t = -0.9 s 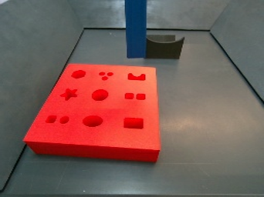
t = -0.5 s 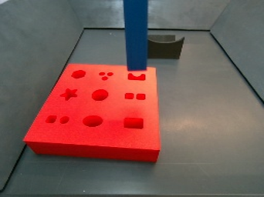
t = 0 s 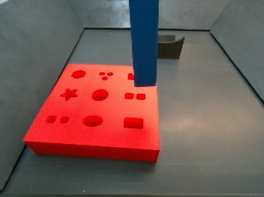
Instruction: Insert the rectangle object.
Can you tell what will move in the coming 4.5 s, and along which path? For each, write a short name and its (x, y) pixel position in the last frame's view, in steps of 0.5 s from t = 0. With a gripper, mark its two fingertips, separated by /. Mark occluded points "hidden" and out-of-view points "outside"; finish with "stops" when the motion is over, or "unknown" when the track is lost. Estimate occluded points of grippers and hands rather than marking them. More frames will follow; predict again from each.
blue rectangular peg: (145, 31) (151, 37) (152, 46) (151, 57) (145, 70) (139, 80) (134, 87) (132, 95) (139, 105) (146, 109)
red block with shaped holes: (98, 110) (98, 110) (98, 110) (98, 110) (98, 110) (98, 110) (98, 110) (98, 110) (102, 110) (106, 109)
gripper: outside outside (171, 8)/(139, 11) (166, 15)/(133, 18) (157, 41)/(127, 43) (153, 52)/(123, 53) (145, 60)/(117, 61) (144, 70)/(117, 70) (150, 84)/(126, 84) (157, 86)/(134, 88)

